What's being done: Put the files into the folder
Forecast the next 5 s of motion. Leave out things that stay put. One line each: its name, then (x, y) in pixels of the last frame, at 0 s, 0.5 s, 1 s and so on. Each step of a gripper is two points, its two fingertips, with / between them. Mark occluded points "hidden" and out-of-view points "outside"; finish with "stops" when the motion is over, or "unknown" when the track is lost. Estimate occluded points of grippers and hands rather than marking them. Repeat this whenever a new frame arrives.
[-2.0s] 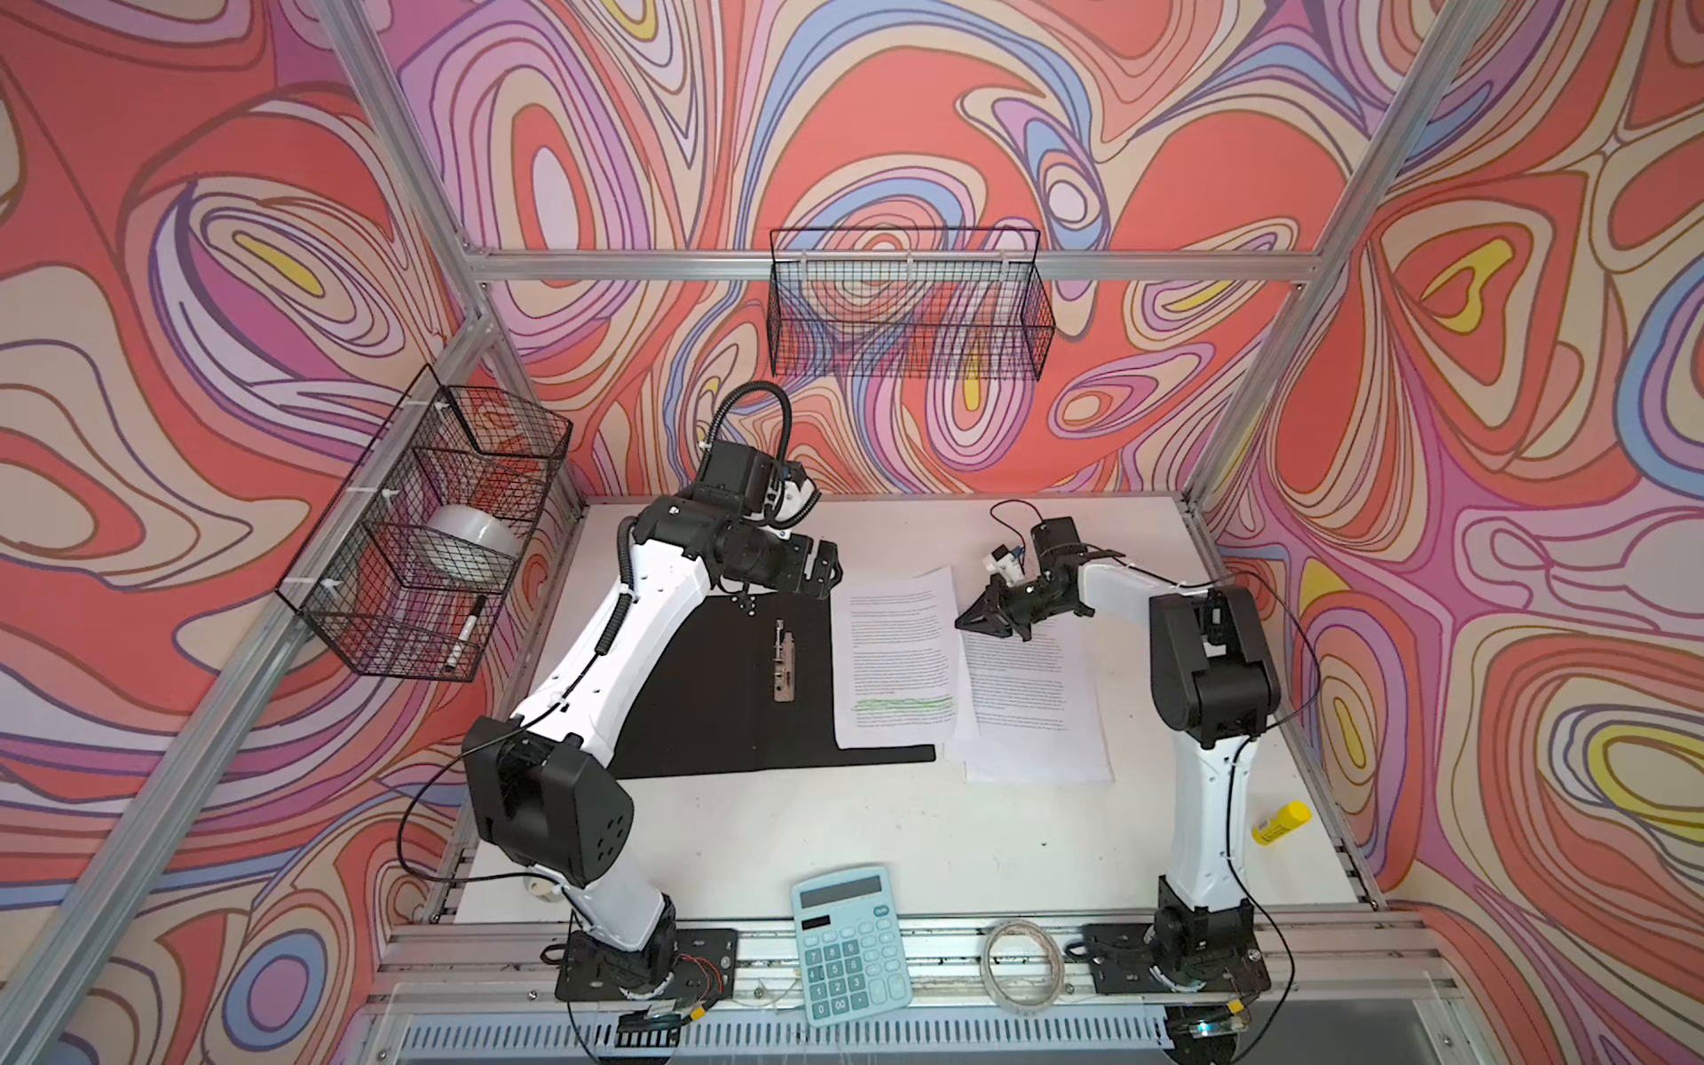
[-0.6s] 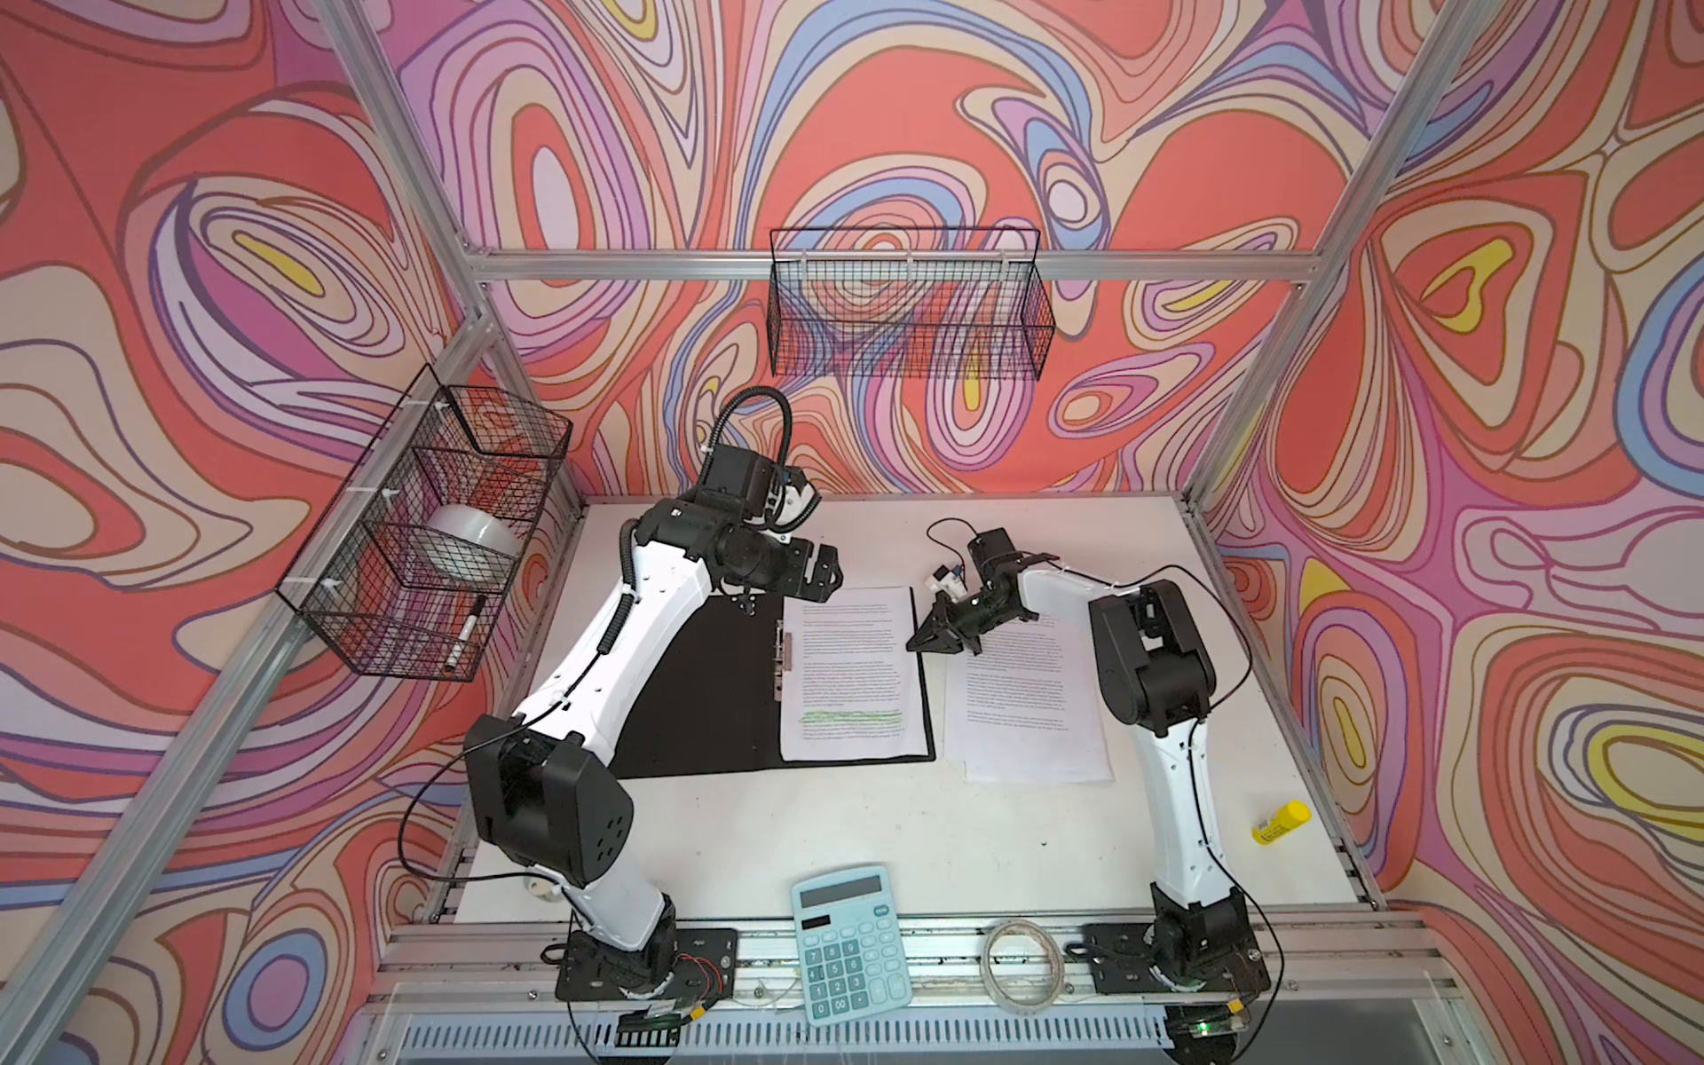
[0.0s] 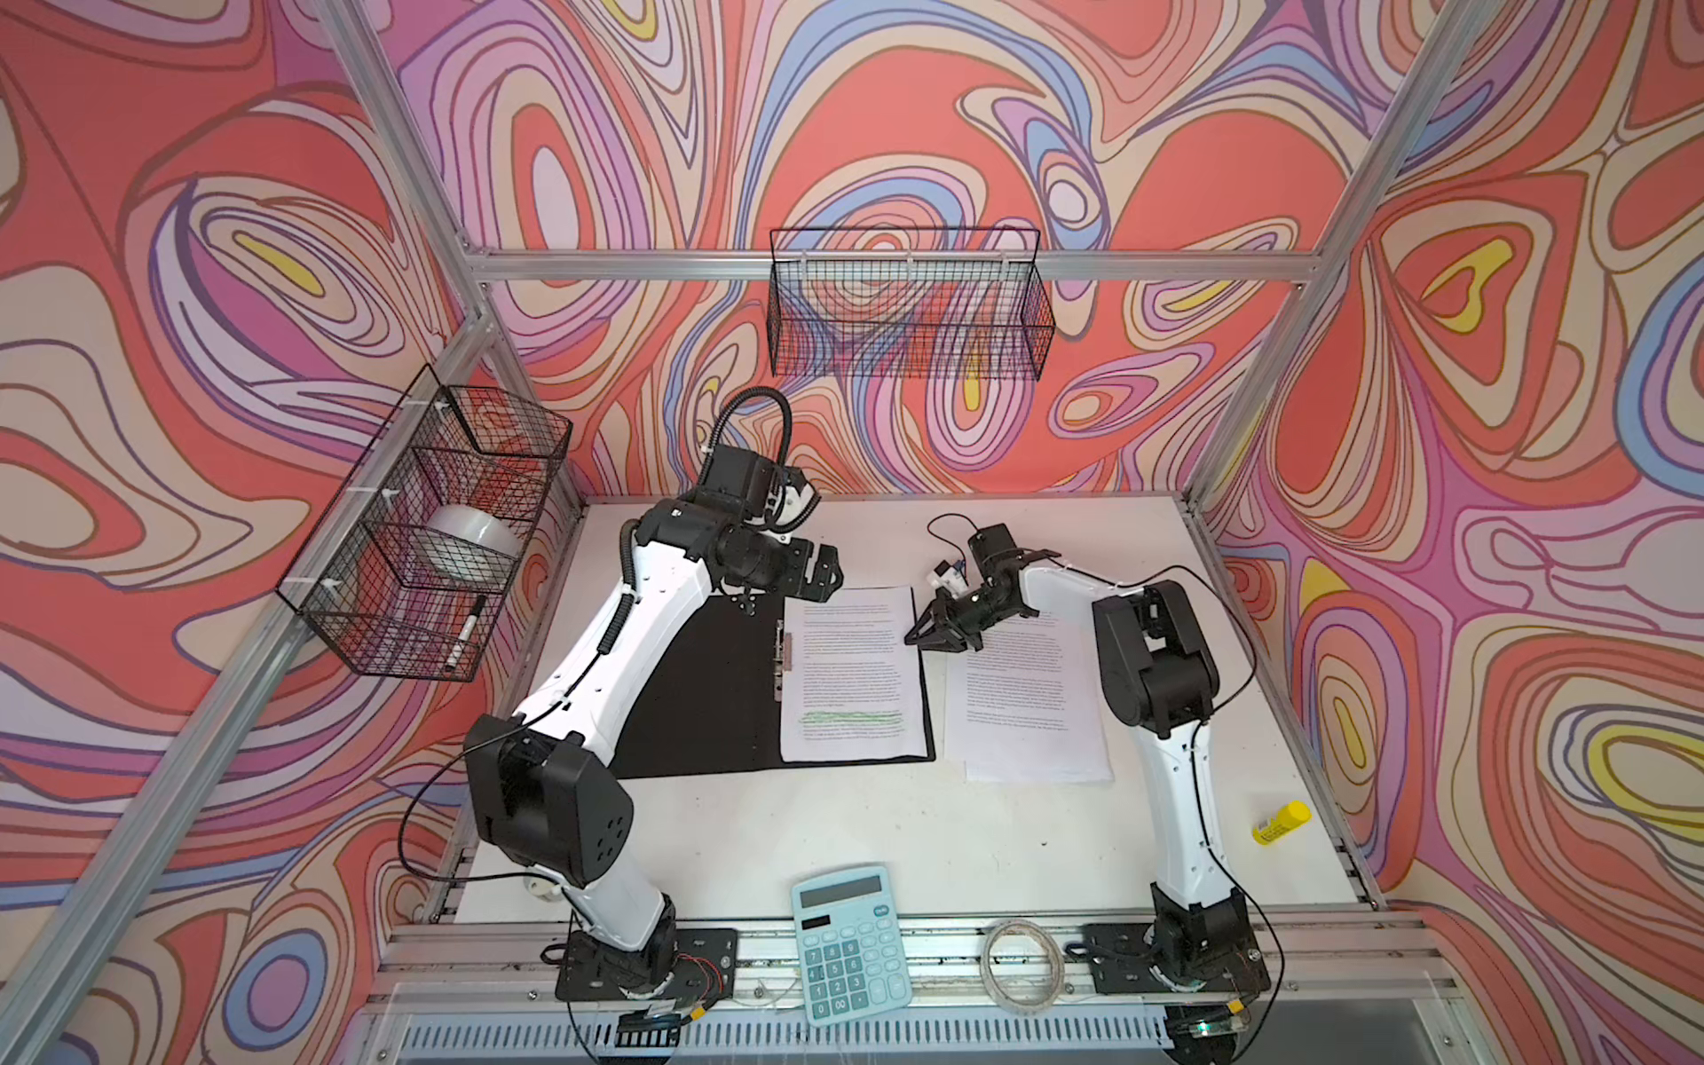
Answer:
robot's left gripper: (776, 570)/(838, 581) (780, 571)/(842, 581) (893, 604)/(948, 627) (964, 665)/(1014, 688) (969, 686)/(1019, 707) (966, 696)/(1016, 718) stops
robot's right gripper: (908, 640)/(915, 646) (925, 628)/(940, 634) (1057, 634)/(1074, 645) (1072, 675)/(1088, 687) (1076, 679)/(1093, 692) (1072, 679)/(1089, 692) (1063, 679)/(1079, 691) (1062, 676)/(1075, 687) (1060, 691)/(1072, 702) stops

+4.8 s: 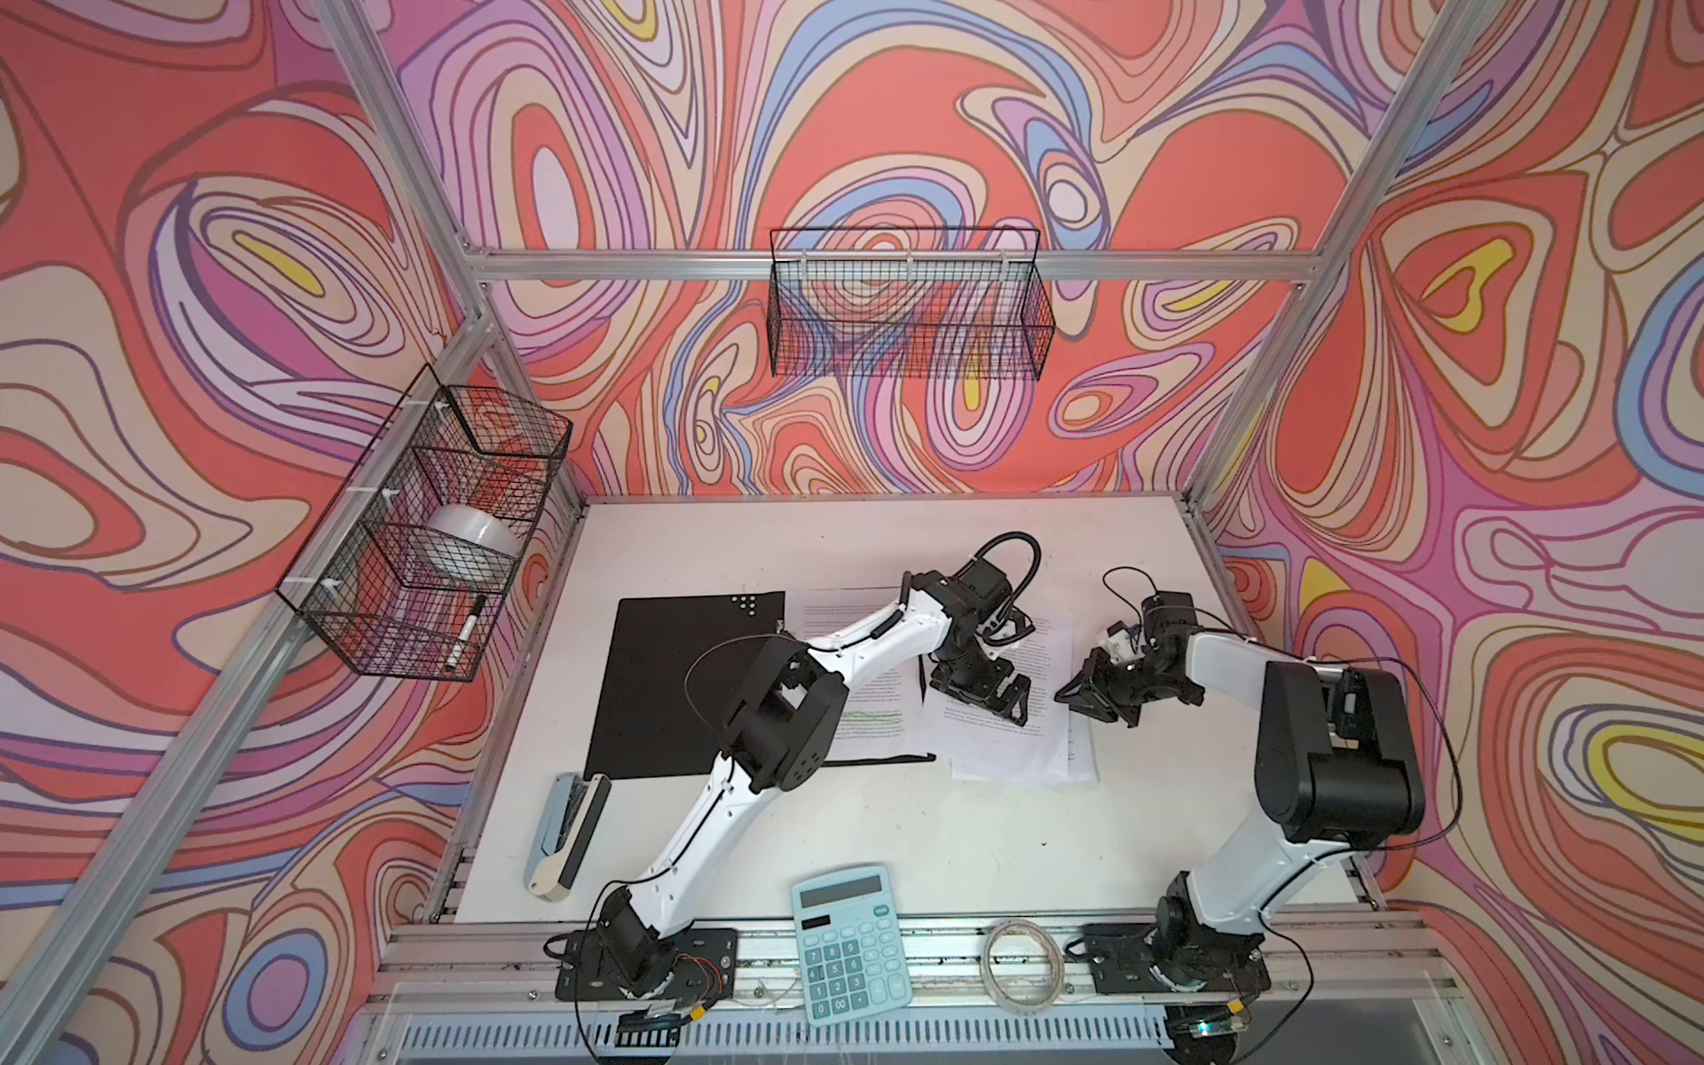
white printed sheet: (996, 684) (996, 675) (999, 652) (1004, 620) (968, 599) (905, 591) (860, 642) (868, 660) (861, 666) stops
robot's left gripper: (974, 702)/(1023, 723) (982, 681)/(1033, 706) (913, 594)/(969, 613) (872, 568)/(929, 580) (833, 541)/(892, 550) (765, 515)/(826, 515) (768, 525)/(828, 524) stops
robot's right gripper: (1057, 698)/(1063, 704) (1059, 699)/(1060, 700) (1049, 630)/(1050, 630) (1042, 587)/(1042, 587) (992, 550)/(992, 551) (904, 549)/(905, 549) (906, 604)/(906, 605) (916, 640)/(917, 641) (918, 645)/(919, 646) (910, 657)/(910, 658) (912, 669)/(913, 669)

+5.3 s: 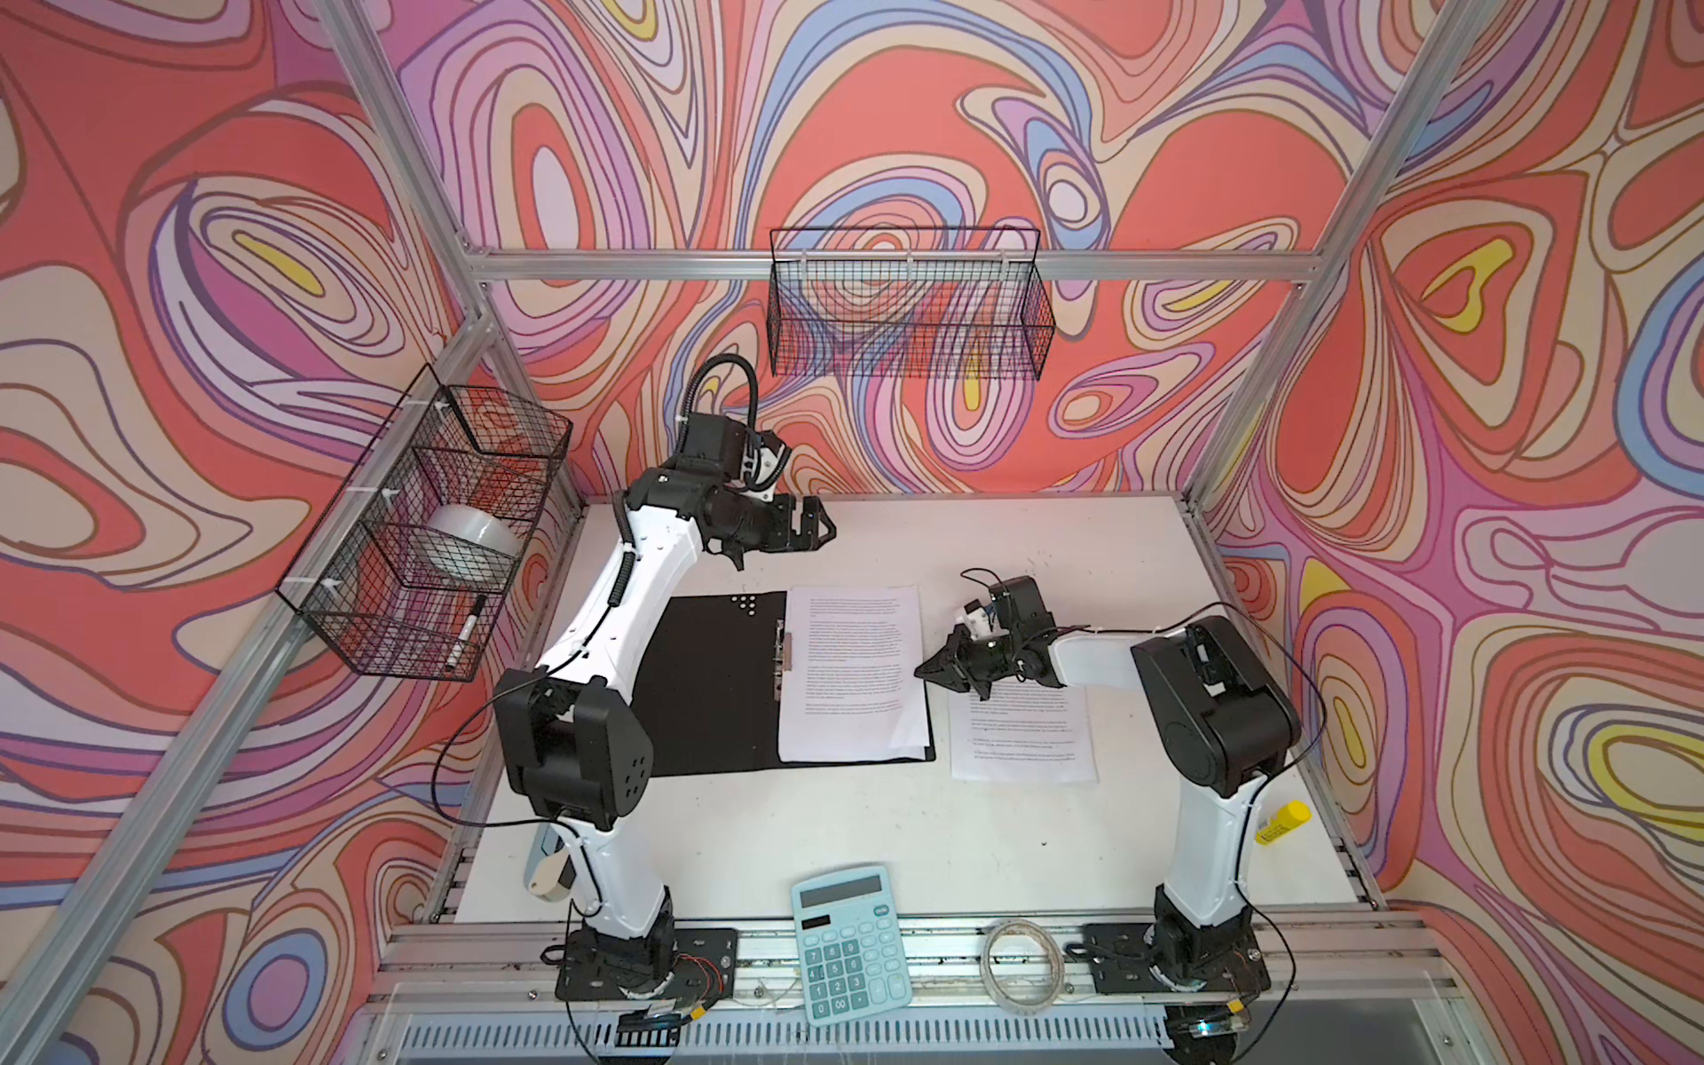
robot's left gripper: (774, 537)/(832, 533) (775, 540)/(833, 536) (747, 585)/(808, 569) (737, 627)/(795, 603) (754, 640)/(807, 612) (763, 651)/(814, 622) (766, 652)/(817, 622) (767, 652)/(817, 621) (768, 649)/(818, 618) (754, 623)/(808, 597) (860, 589)/(920, 591)
robot's right gripper: (916, 672)/(916, 673) (917, 665)/(927, 674) (917, 628)/(931, 636) (914, 627)/(928, 633) (909, 624)/(924, 629) (910, 624)/(924, 628) (904, 625)/(919, 629) (902, 625)/(917, 629) (900, 624)/(915, 628) (907, 623)/(924, 626) (991, 607)/(1010, 613)

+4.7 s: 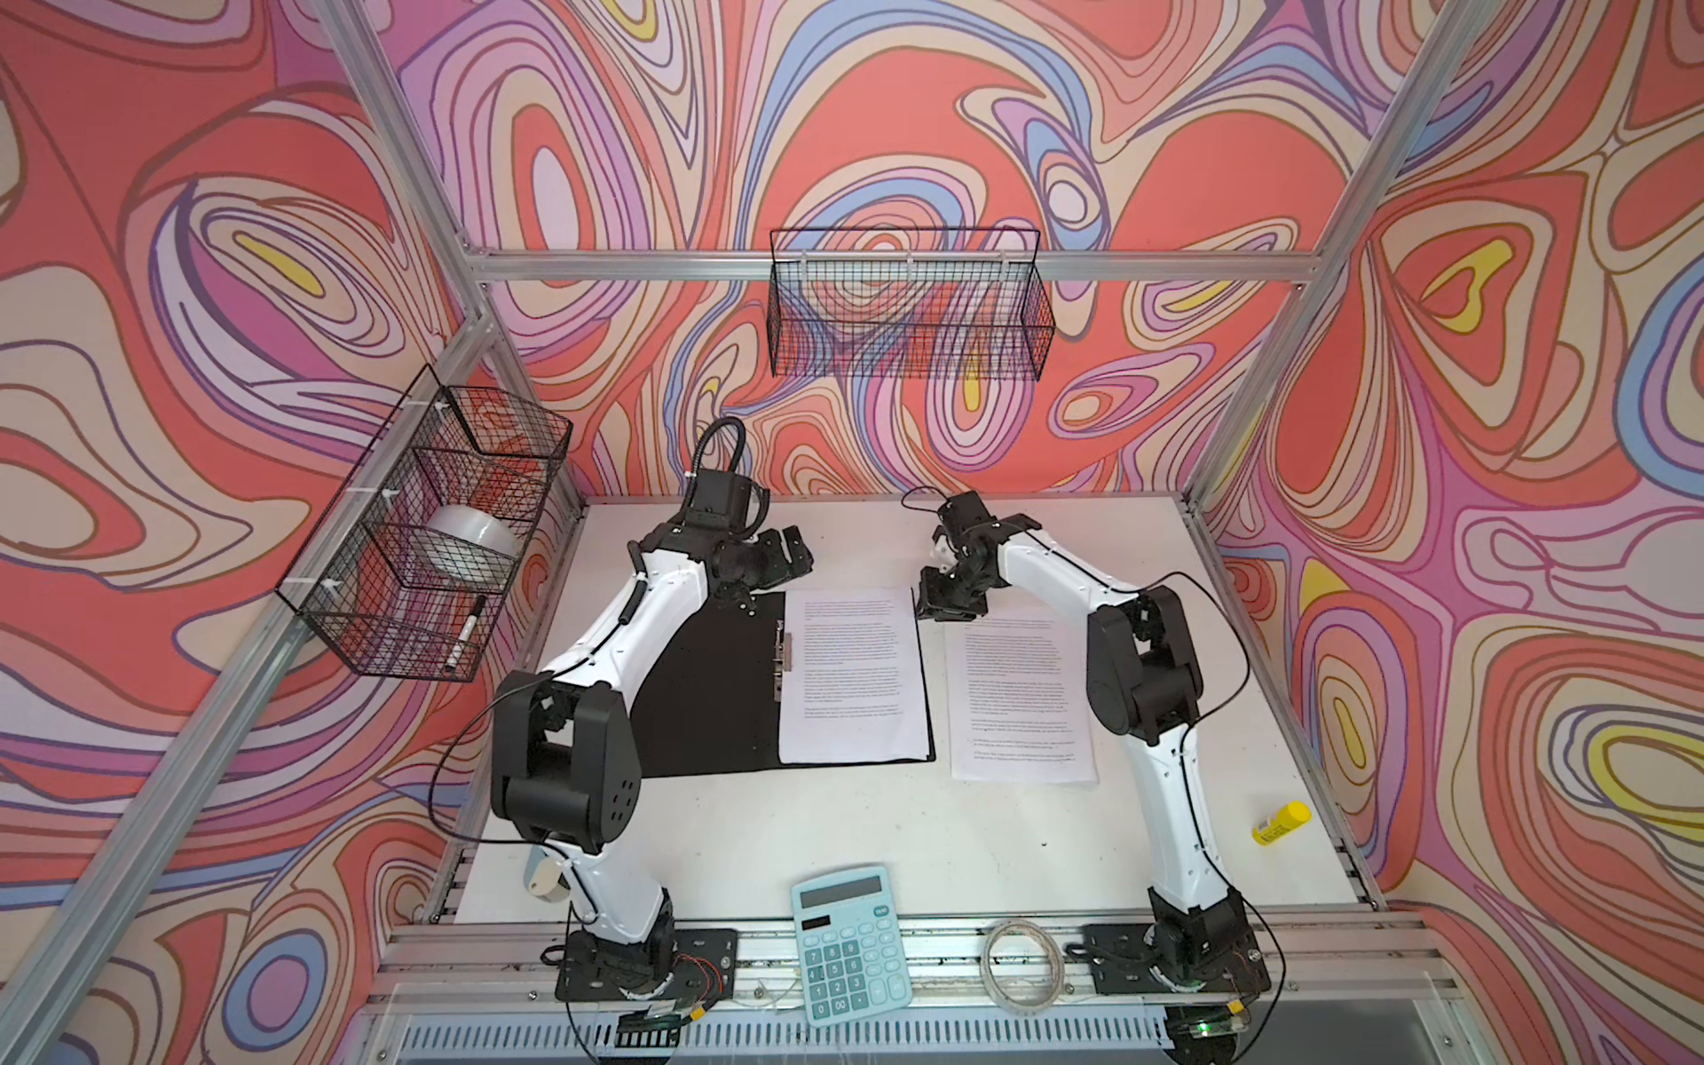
white printed sheet: (1020, 692) (1020, 692) (1020, 692) (1020, 692) (1020, 692) (1021, 692) (1017, 692) (1019, 677) (1030, 611) (985, 589) (885, 593)
robot's left gripper: (755, 583)/(811, 560) (929, 639)/(986, 650) (945, 689)/(1003, 704) (939, 697)/(998, 709) (950, 698)/(1008, 708) (954, 695)/(1012, 704) (950, 693)/(1008, 703) (959, 644)/(1015, 665) (854, 509)/(920, 532) (741, 526)/(805, 521) (701, 525)/(760, 503)
robot's right gripper: (917, 614)/(935, 616) (1060, 645)/(1077, 654) (1081, 692)/(1099, 705) (1077, 693)/(1095, 708) (1076, 699)/(1094, 713) (1066, 695)/(1081, 710) (1069, 703)/(1077, 711) (1073, 695)/(1074, 696) (1072, 603)/(1073, 604) (992, 560)/(992, 561) (926, 590)/(927, 591)

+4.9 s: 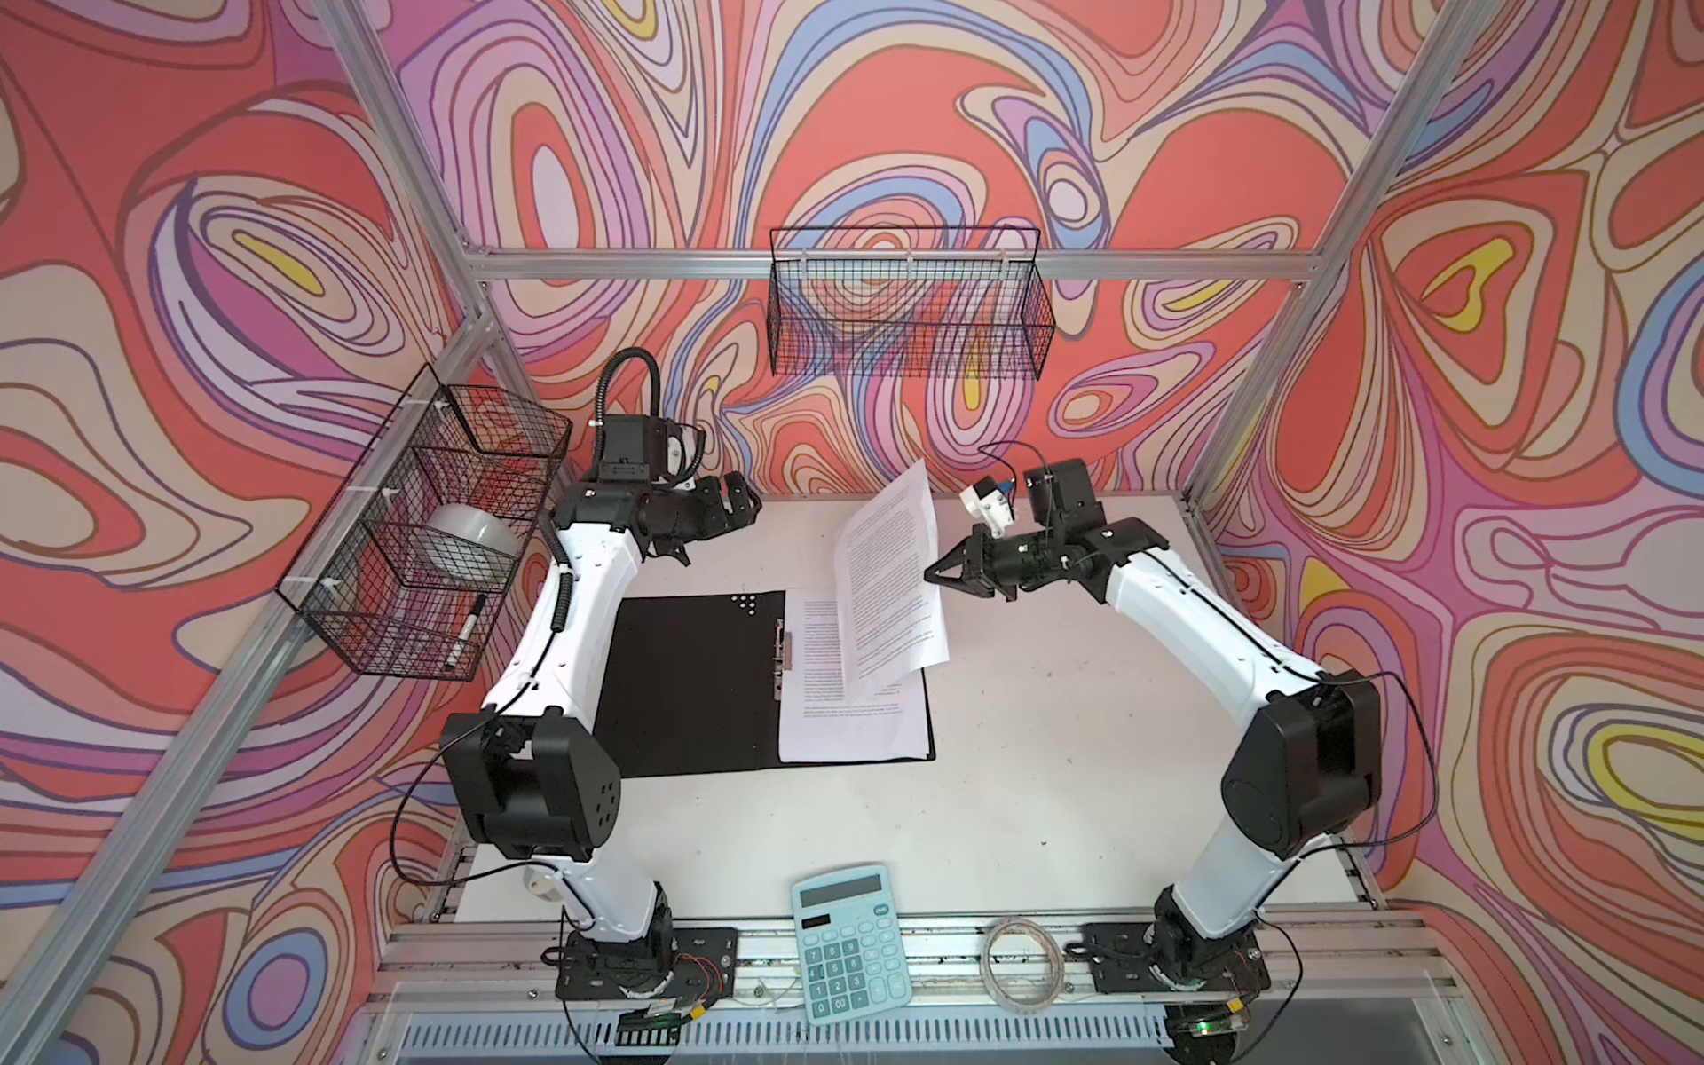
white printed sheet: (887, 586) (875, 642) (871, 663) stops
robot's left gripper: (698, 527)/(757, 505) (710, 537)/(766, 513) (714, 538)/(769, 513) (726, 540)/(781, 517) (739, 543)/(794, 521) (754, 547)/(810, 527) (752, 555)/(808, 536) (752, 560)/(808, 541) (750, 563)/(806, 543) (743, 617)/(797, 590) (754, 644)/(805, 614)
robot's right gripper: (927, 576)/(927, 577) (927, 638)/(927, 639) (927, 667)/(928, 667) (914, 674)/(918, 677) (923, 680)/(935, 686) (932, 676)/(935, 678) (922, 691)/(924, 693) (918, 698)/(924, 701) (921, 686)/(924, 687) (920, 683)/(924, 685) (933, 648)/(941, 652)

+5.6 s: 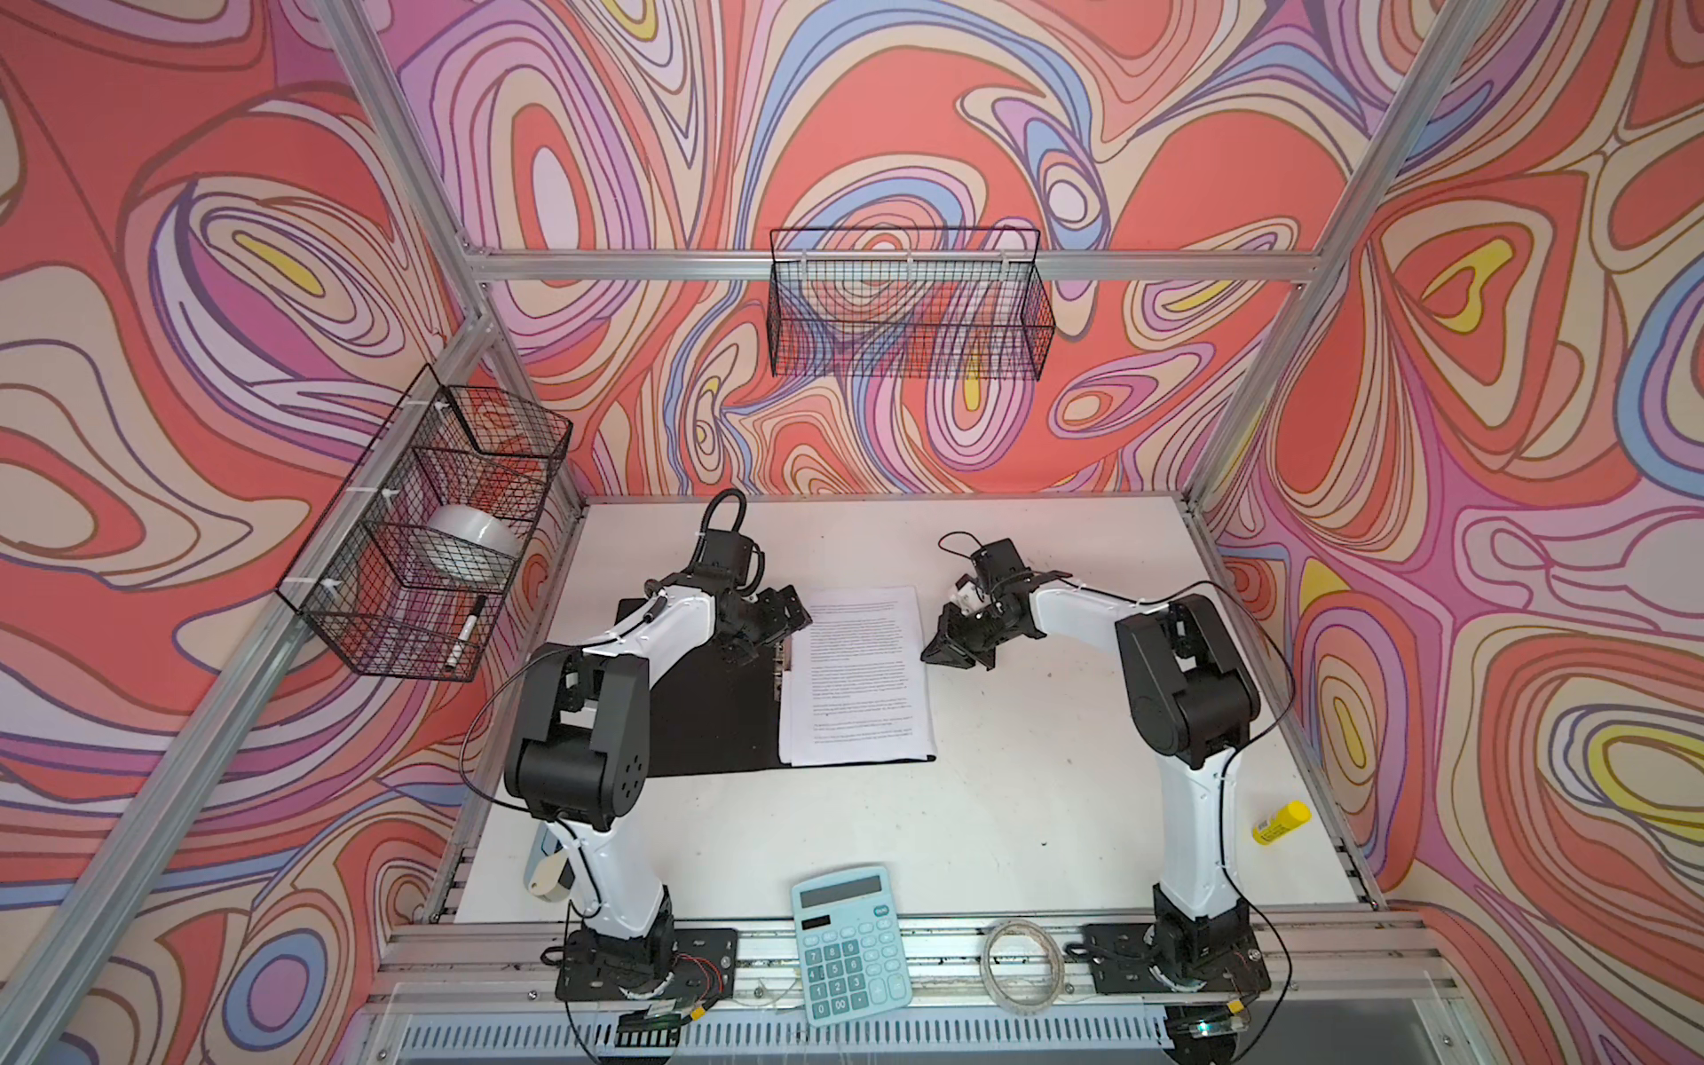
robot's left gripper: (759, 653)/(809, 622) (762, 655)/(812, 624) (756, 653)/(807, 622) (756, 650)/(807, 619) (756, 647)/(807, 616) (753, 642)/(805, 611) (752, 641)/(804, 610) (751, 638)/(803, 607) (738, 633)/(792, 602) (724, 645)/(776, 611) (733, 651)/(783, 616)
robot's right gripper: (923, 656)/(926, 658) (920, 659)/(923, 661) (944, 695)/(950, 699) (930, 744)/(936, 748) (915, 742)/(920, 746) (919, 742)/(925, 745) (899, 778)/(905, 779) (897, 767)/(904, 768) (875, 708)/(883, 708) (856, 601)/(862, 601) (859, 567)/(865, 566)

